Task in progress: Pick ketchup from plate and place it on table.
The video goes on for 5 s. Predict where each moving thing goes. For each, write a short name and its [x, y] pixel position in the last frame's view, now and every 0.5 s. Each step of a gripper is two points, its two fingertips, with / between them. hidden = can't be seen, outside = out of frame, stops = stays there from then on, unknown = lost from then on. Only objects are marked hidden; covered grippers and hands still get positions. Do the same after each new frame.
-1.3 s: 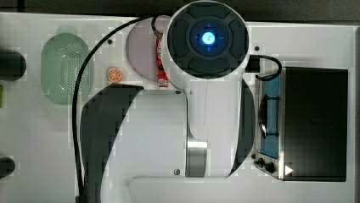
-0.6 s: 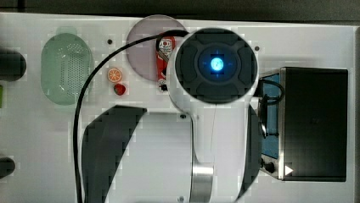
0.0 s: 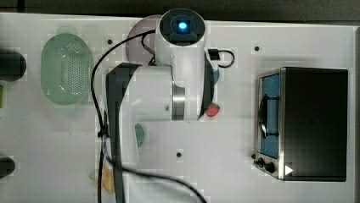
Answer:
red ketchup bottle: hidden hidden hidden hidden hidden hidden [167, 58] hidden hidden [190, 118] [190, 121]
gripper: [187, 92]/[162, 76] [184, 81]/[159, 74] [185, 68]/[162, 64] [181, 63]/[158, 61] [173, 58]/[157, 56] [176, 59]/[160, 58] [188, 63]/[168, 60] [203, 73]/[181, 63] [200, 109]/[183, 100] [198, 125]/[184, 115] [200, 129]/[181, 115]

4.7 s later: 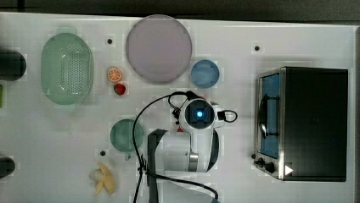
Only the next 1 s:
gripper: [200, 131]/[182, 118] [203, 120]/[182, 105] [214, 98]/[189, 76]

